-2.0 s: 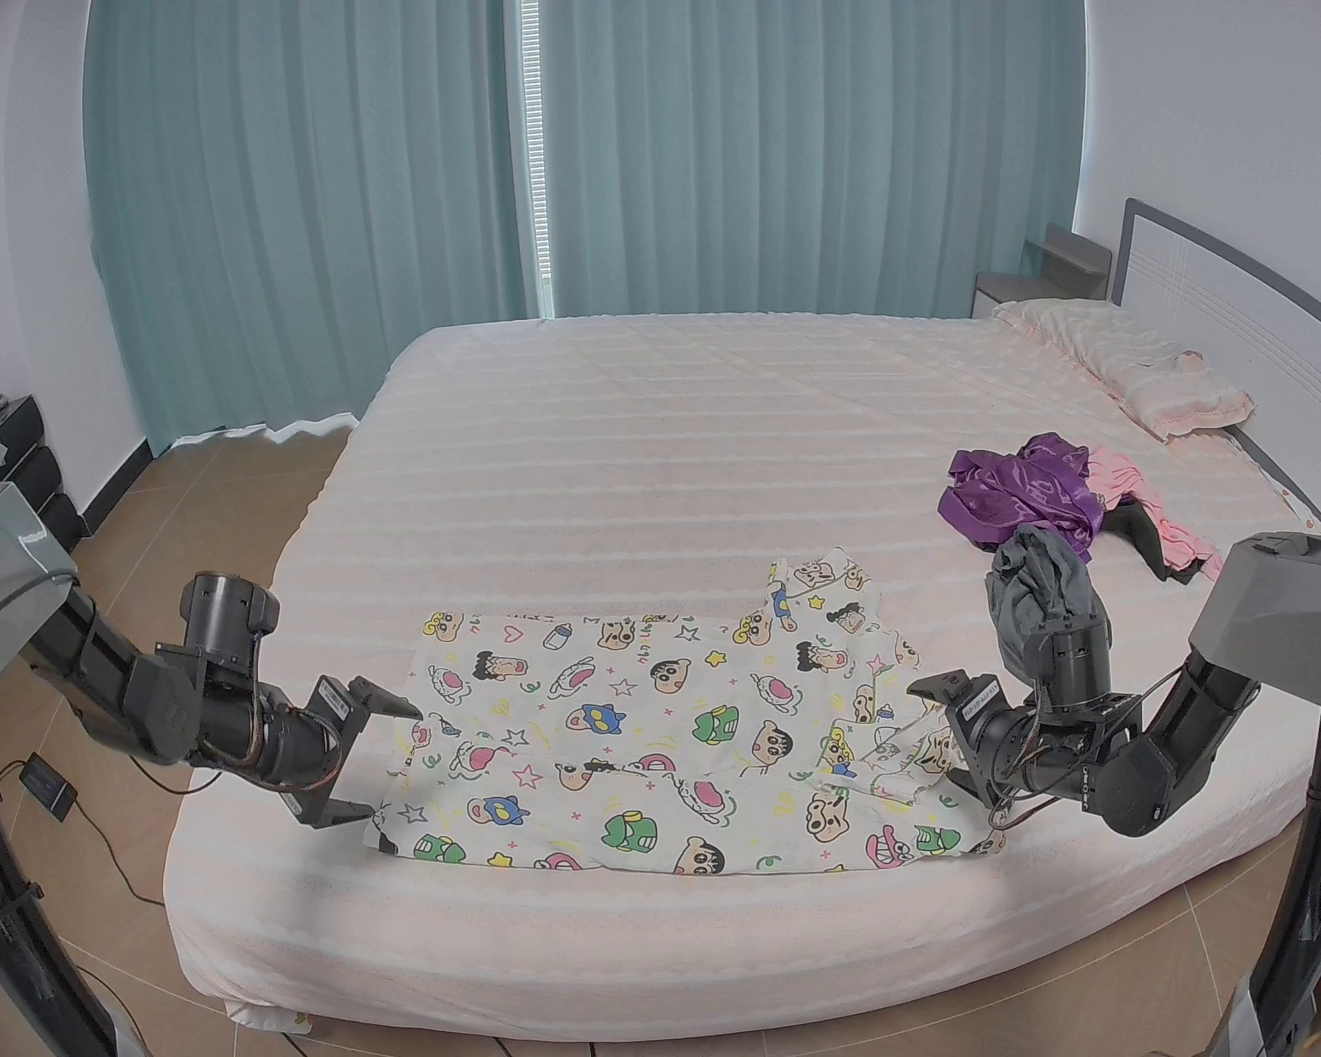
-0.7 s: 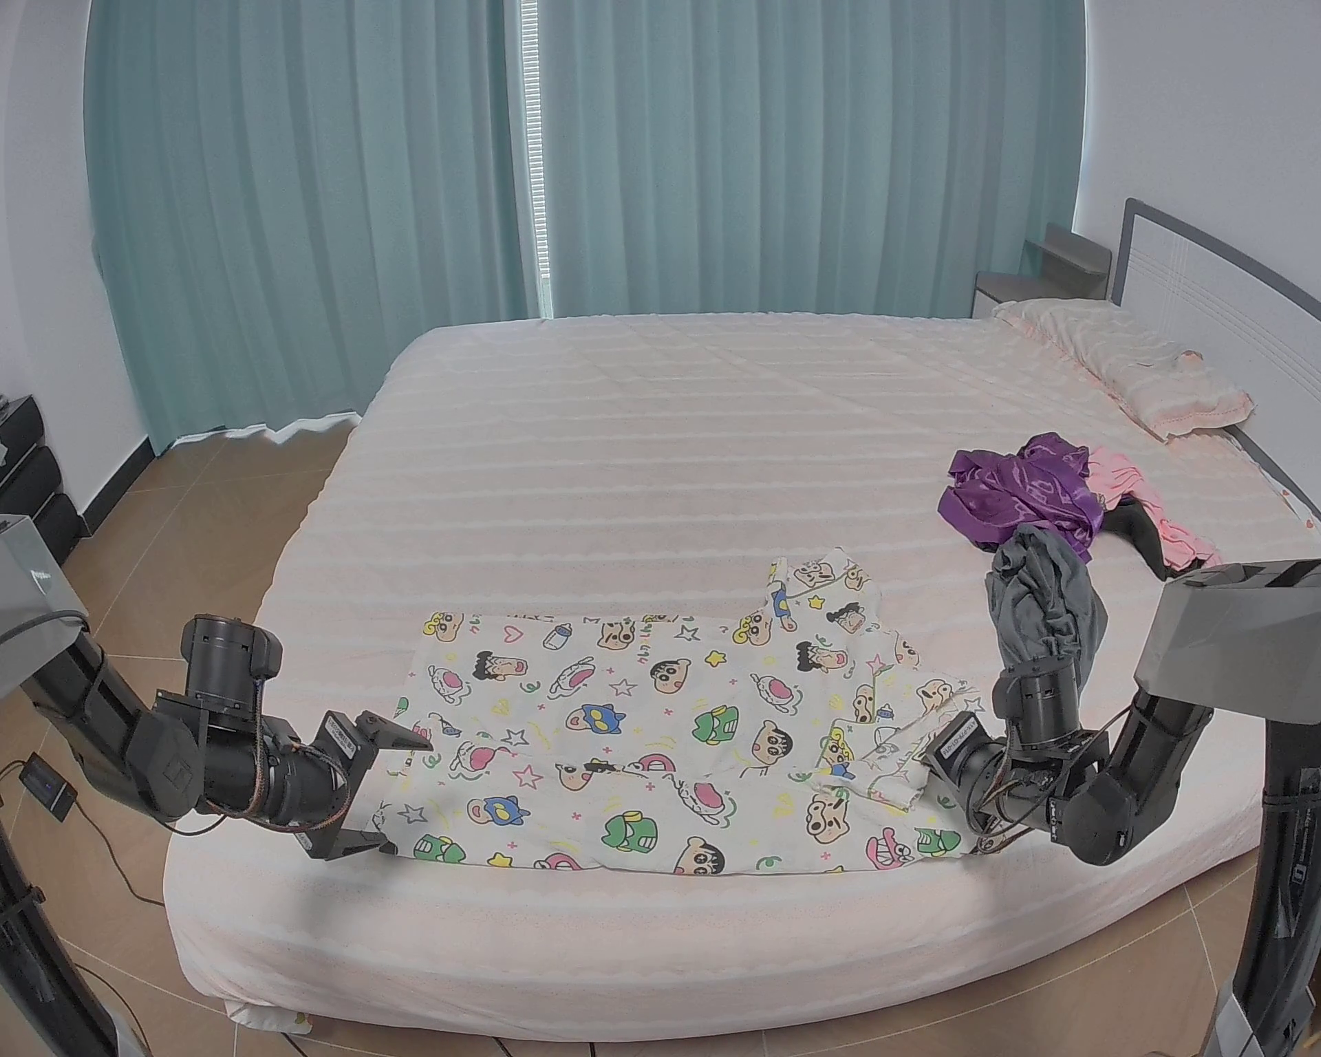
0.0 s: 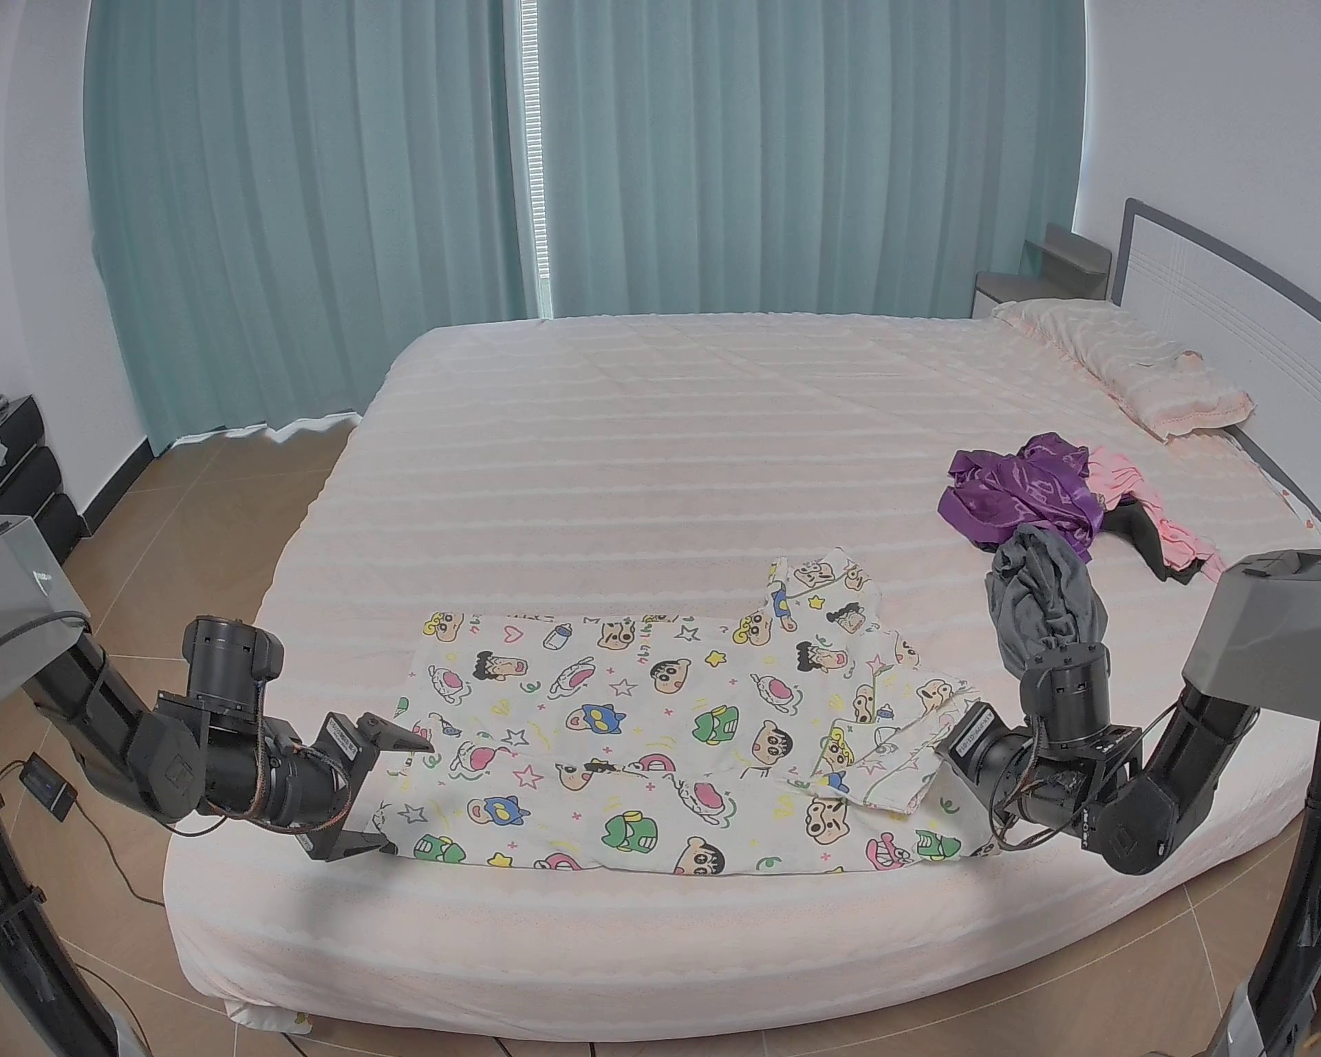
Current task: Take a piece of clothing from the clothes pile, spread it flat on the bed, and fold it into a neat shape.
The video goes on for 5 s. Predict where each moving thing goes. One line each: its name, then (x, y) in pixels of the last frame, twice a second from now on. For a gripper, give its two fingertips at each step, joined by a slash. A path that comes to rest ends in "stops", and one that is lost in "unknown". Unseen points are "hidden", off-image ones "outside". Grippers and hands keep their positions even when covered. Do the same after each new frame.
robot's right gripper: (940, 749)/(943, 752) (908, 722)/(953, 792) (896, 719)/(936, 793) (893, 746)/(915, 787) (916, 767)/(918, 771) (917, 780)/(920, 783) (914, 813)/(918, 815) (885, 843)/(972, 863) (953, 764)/(1010, 810) (954, 736)/(1004, 783) (946, 764)/(989, 801)

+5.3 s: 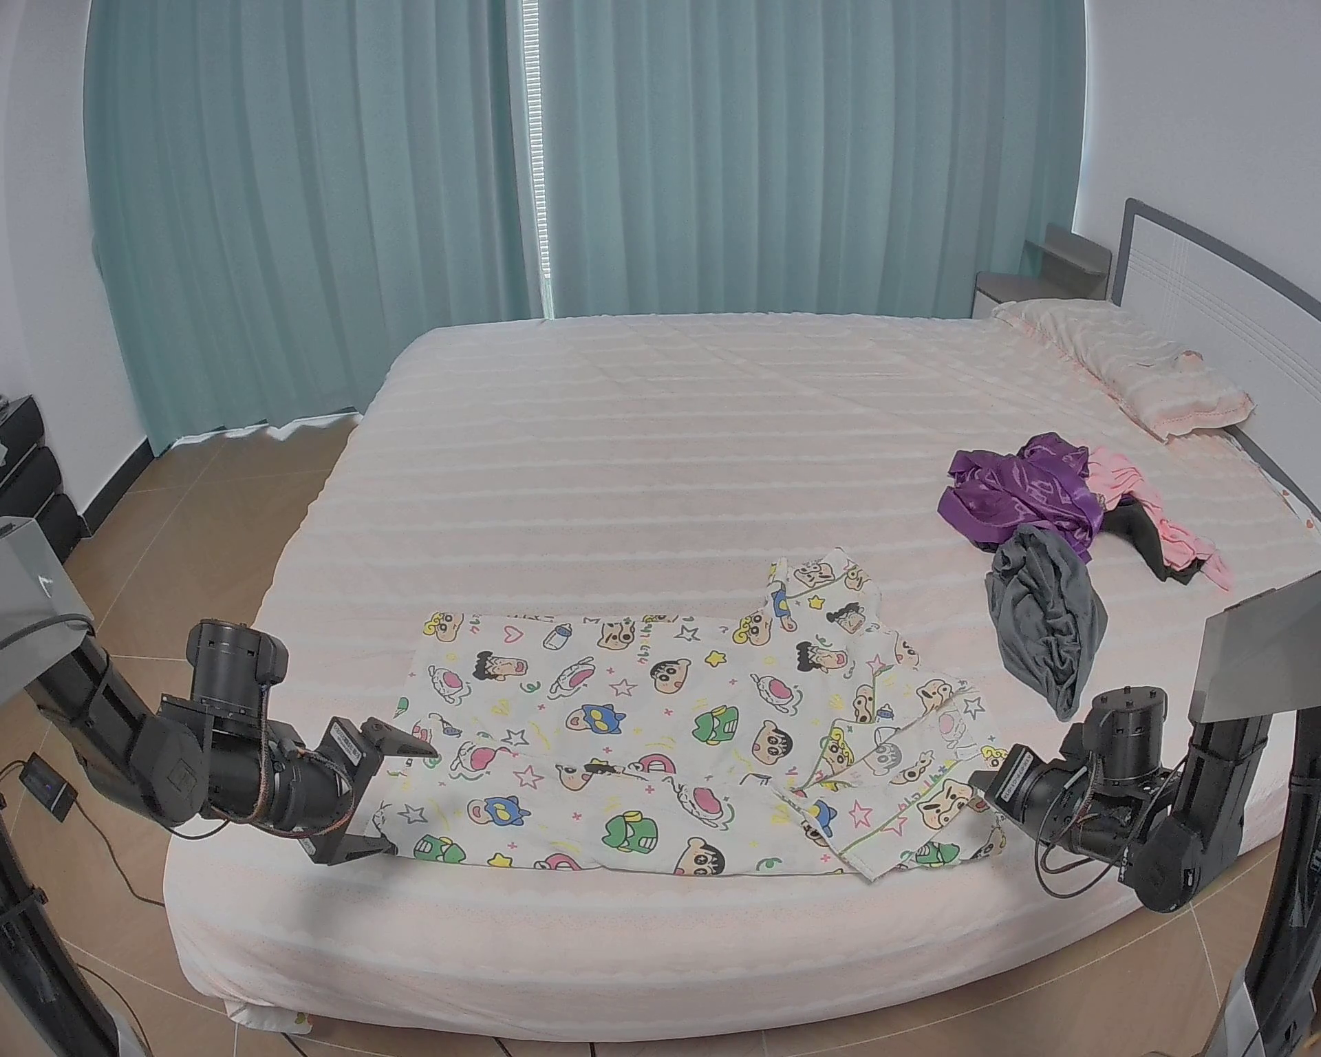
robot's right gripper: (975, 777)/(978, 778) (982, 803)/(985, 805) (986, 842)/(990, 843) (938, 805)/(1014, 821) (776, 767)/(862, 778) (700, 823)/(789, 829) (696, 767)/(784, 780) (700, 738)/(786, 758) (767, 734)/(848, 777) (873, 806)/(935, 858) (888, 846)/(951, 892)

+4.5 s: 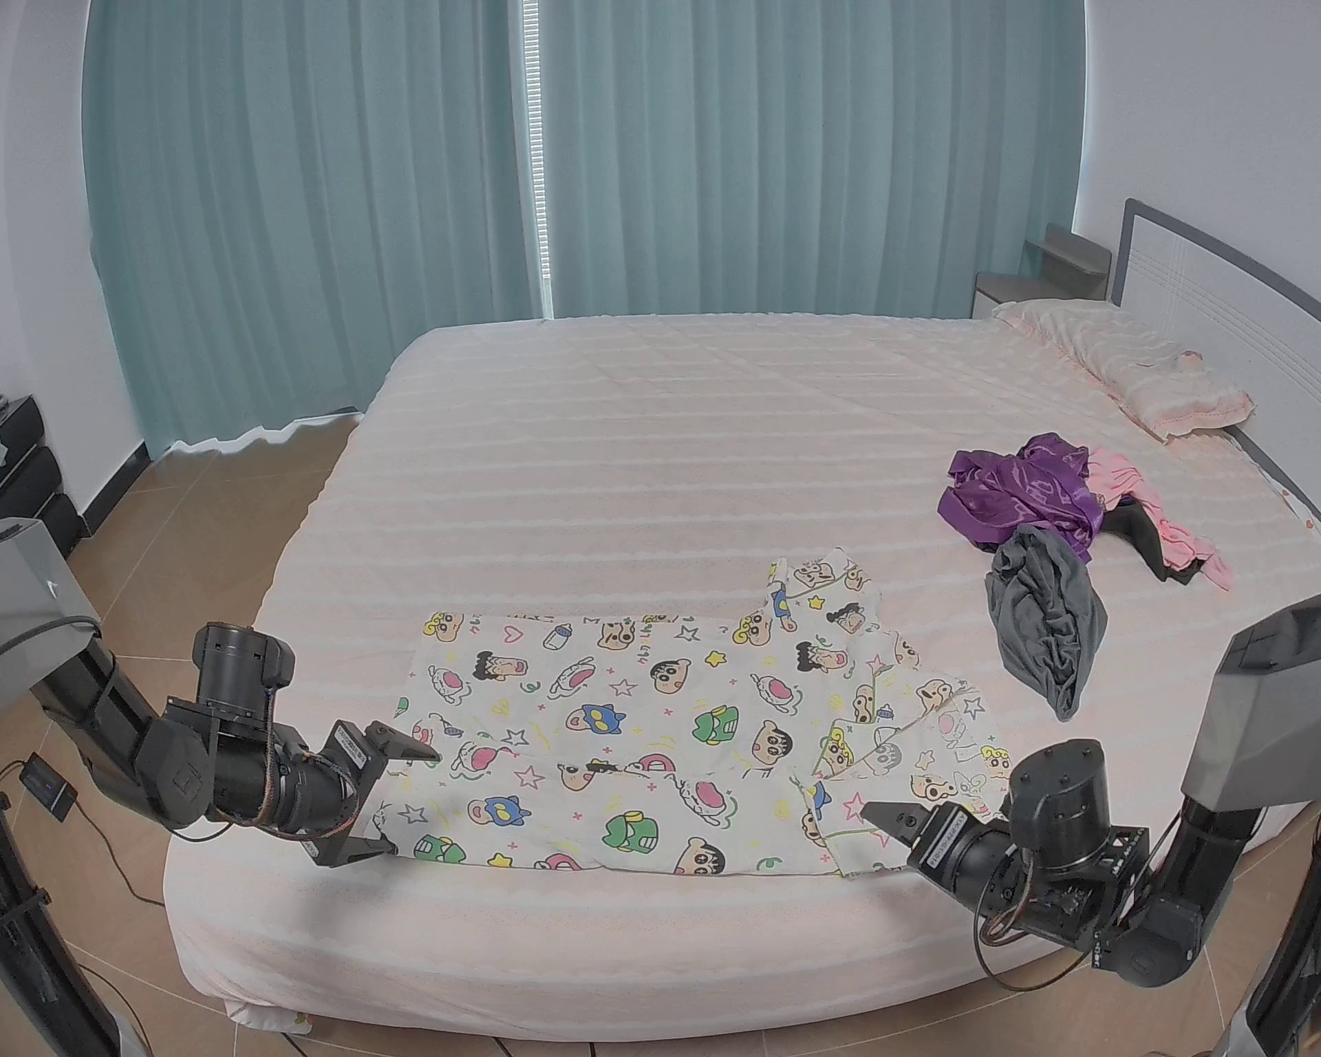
robot's right gripper: (873, 806)/(935, 858) (888, 846)/(951, 892) (879, 823)/(941, 870) (884, 817)/(939, 857) (915, 844)/(918, 846) (927, 815)/(930, 816) (938, 772)/(941, 774) (945, 735)/(948, 737) (959, 772)/(963, 774) (944, 824)/(990, 837) (902, 742)/(980, 793)

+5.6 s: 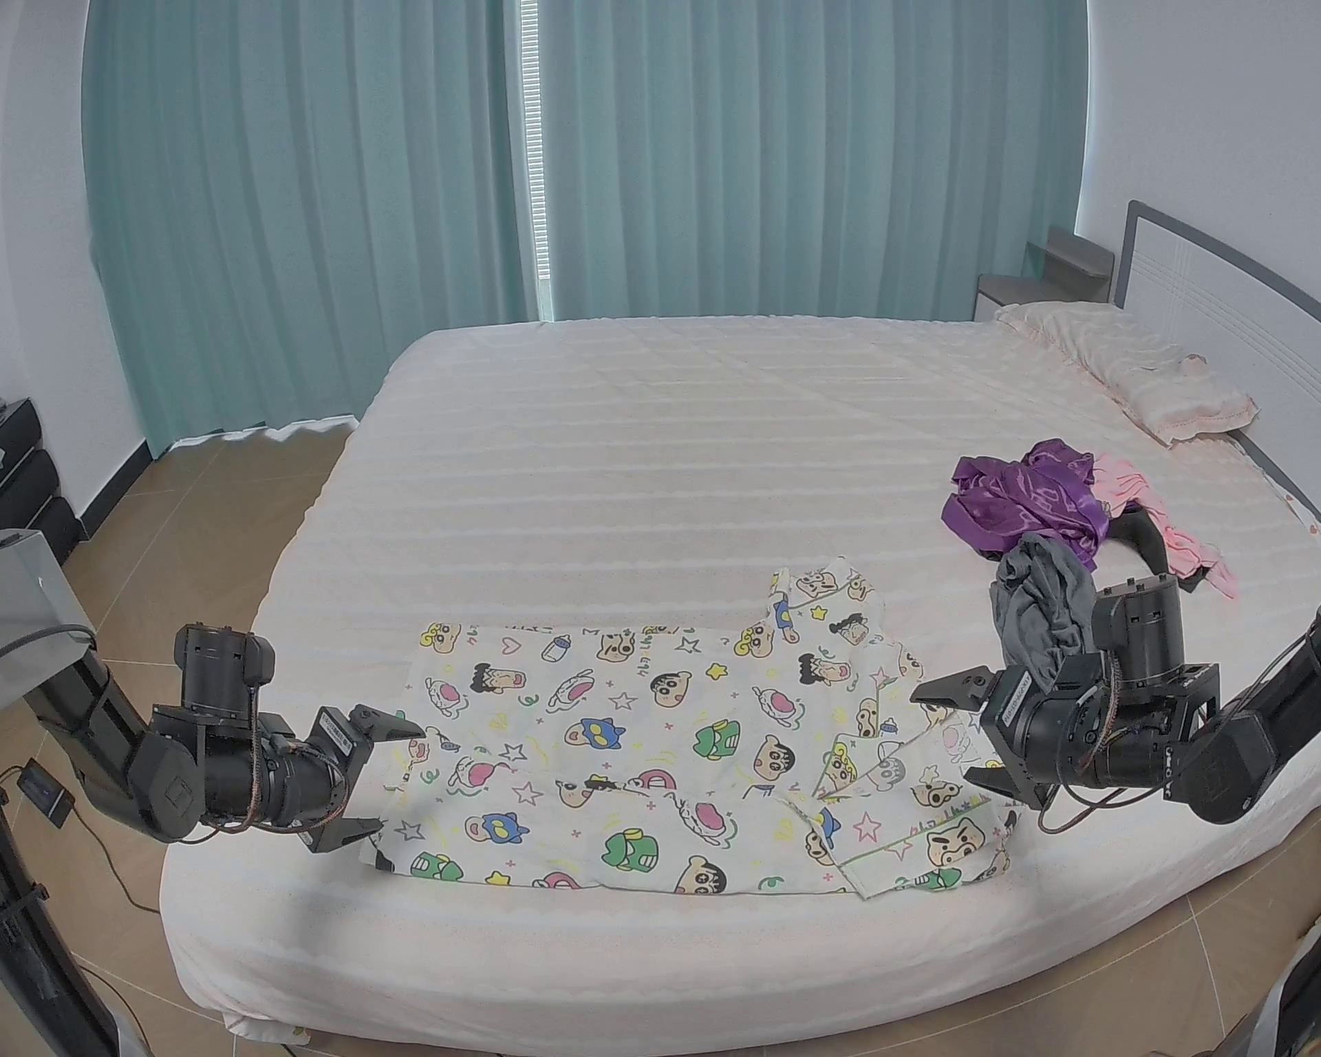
white cartoon-print pajama shirt: (683, 758) (683, 789) (679, 812) (672, 831) (669, 840) stops
robot's left gripper: (379, 823)/(418, 737) (379, 818)/(416, 731) (379, 820)/(416, 733) (383, 823)/(421, 737) (359, 760)/(401, 682) (345, 663)/(410, 630) (379, 710)/(440, 692) (407, 720)/(452, 707) (412, 680)/(415, 679) (397, 676)/(401, 674) (394, 676)/(397, 675)
robot's right gripper: (917, 695)/(968, 771) (918, 694)/(969, 769) (918, 693)/(969, 768) (918, 693)/(969, 768) (914, 699)/(967, 773) (910, 701)/(967, 774) (908, 707)/(965, 778) (903, 707)/(961, 777) (875, 593)/(935, 660) (853, 626)/(914, 678) (825, 642)/(888, 687)

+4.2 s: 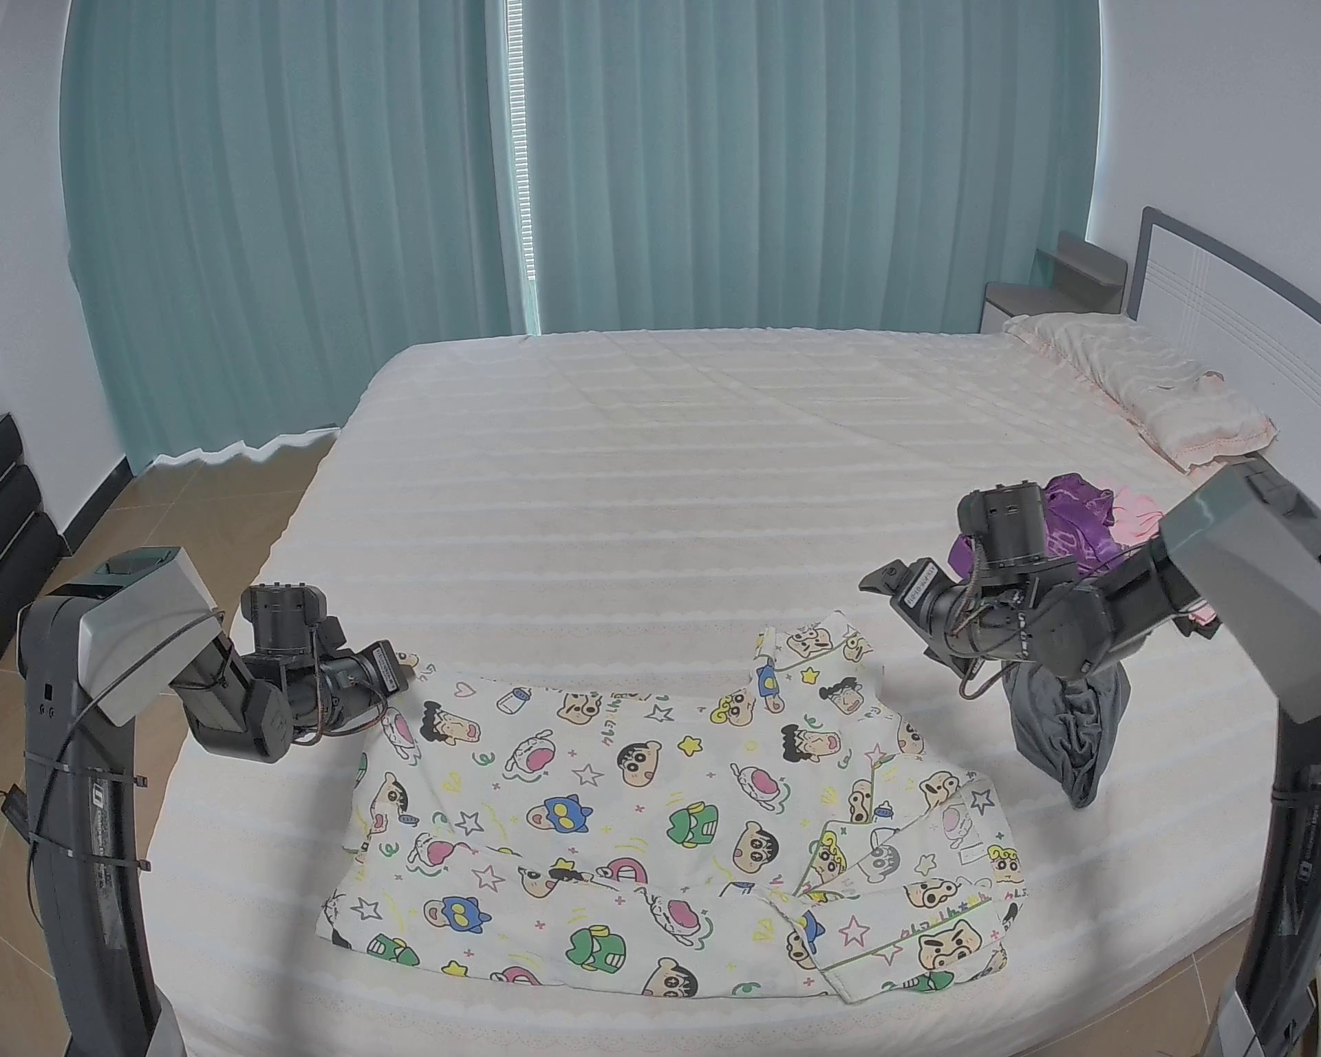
robot's left gripper: (403, 672)/(407, 670) (396, 677)/(399, 675) (394, 676)/(397, 674) (394, 676)/(398, 674) (388, 662)/(391, 660) (383, 645)/(386, 643) (391, 653)/(394, 651) (402, 667)/(407, 664) (374, 675)/(431, 646) (380, 668)/(439, 647) (394, 693)/(454, 678)
robot's right gripper: (864, 590)/(925, 650) (844, 645)/(905, 693) (809, 646)/(874, 687) (860, 655)/(862, 657) (865, 636)/(867, 638) (873, 627)/(875, 629) (870, 628)/(872, 630) (865, 636)/(867, 637) stops

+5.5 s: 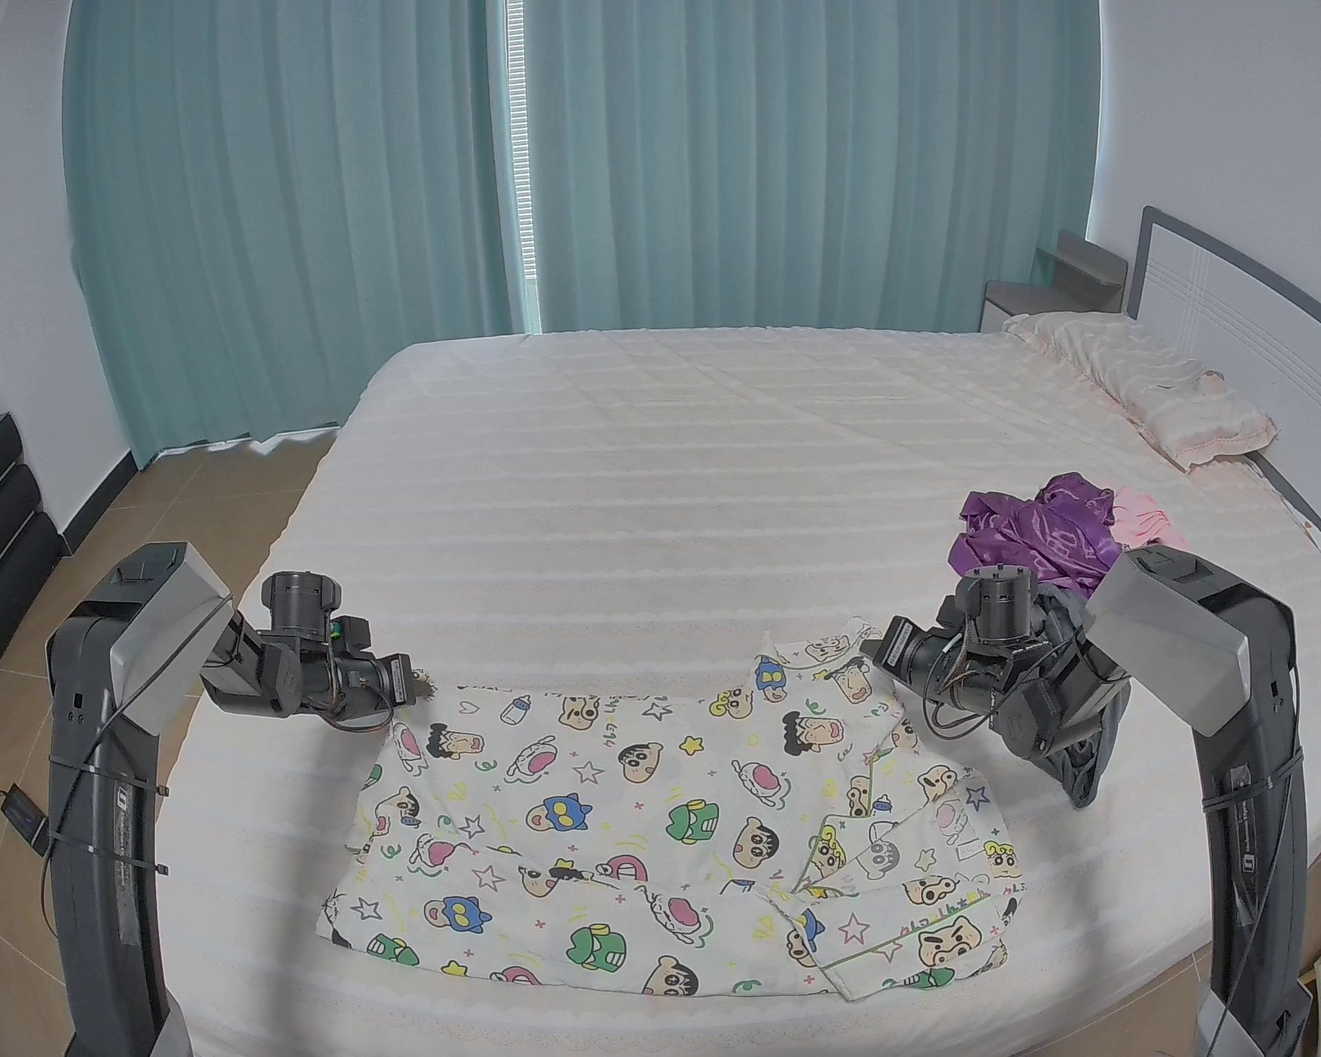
white cartoon-print pajama shirt: (669, 836) (668, 833) (666, 831) (665, 837) (666, 865) (668, 876) stops
robot's left gripper: (423, 691)/(425, 690) (419, 674)/(421, 673) (408, 669)/(410, 668) (390, 685)/(393, 685) (387, 745)/(390, 745) (392, 791)/(395, 792) (395, 810)/(398, 810) (354, 794)/(416, 791) (321, 765)/(369, 734) (327, 724)/(327, 635) (346, 713)/(344, 627)
robot's right gripper: (865, 644)/(867, 646) (886, 625)/(888, 627) (898, 627)/(900, 629) (908, 653)/(910, 654) (921, 738)/(923, 738) (923, 832)/(926, 831) (926, 865)/(929, 864) (905, 857)/(969, 843) (953, 806)/(1012, 803) (917, 807)/(974, 815) (868, 827)/(930, 833)

